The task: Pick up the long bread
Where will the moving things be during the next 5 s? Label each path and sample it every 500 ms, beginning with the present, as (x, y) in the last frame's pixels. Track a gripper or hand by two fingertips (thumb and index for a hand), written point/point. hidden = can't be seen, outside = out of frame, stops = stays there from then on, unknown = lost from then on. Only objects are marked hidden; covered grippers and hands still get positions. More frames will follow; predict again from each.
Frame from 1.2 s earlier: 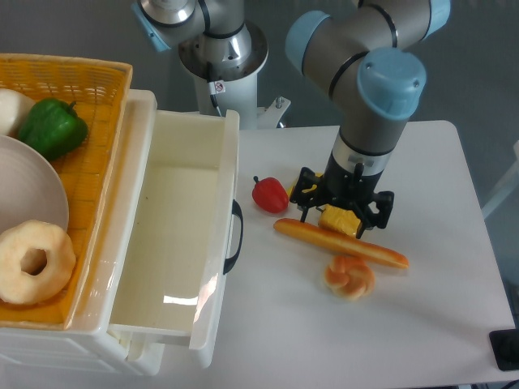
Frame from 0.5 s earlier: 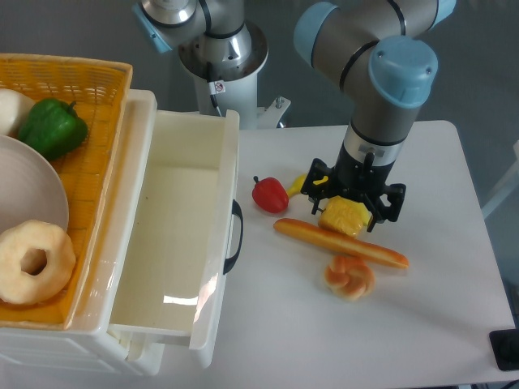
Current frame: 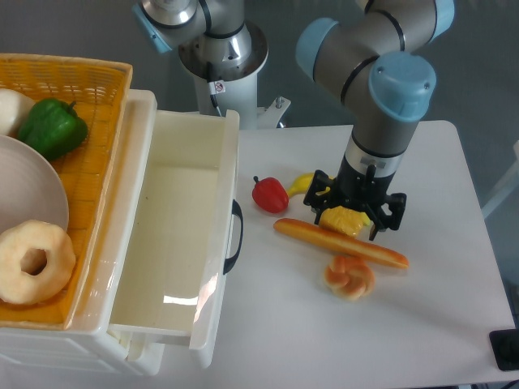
long baguette: (341, 243) (341, 243) (341, 243) (341, 243) (341, 243) (340, 244) (340, 245) (338, 247) (330, 249) (322, 251) (315, 252)
white drawer unit: (114, 235) (114, 235) (113, 233) (102, 224) (91, 215) stops
orange wicker basket: (47, 188) (47, 188) (46, 186) (34, 172) (23, 159) stops
green bell pepper: (52, 128) (52, 128) (51, 126) (42, 115) (33, 103) stops
pale round plate: (6, 201) (6, 201) (5, 199) (2, 184) (0, 169) stops
pale ring donut: (34, 262) (34, 262) (32, 259) (17, 244) (3, 228) stops
white round bun: (10, 112) (10, 112) (9, 110) (4, 98) (0, 85) stops
human hand: outside outside (106, 363)/(149, 339) (93, 351)/(134, 327) (80, 339)/(119, 316) outside outside outside outside outside outside
gripper: (367, 233)/(317, 218) (373, 257)/(327, 234) (375, 260)/(340, 230) (373, 271)/(349, 234) (380, 267)/(362, 229) (384, 271)/(368, 232) (378, 270)/(366, 238) (373, 254)/(372, 252) (378, 246)/(378, 246) (369, 233)/(368, 233) (361, 227)/(360, 227)

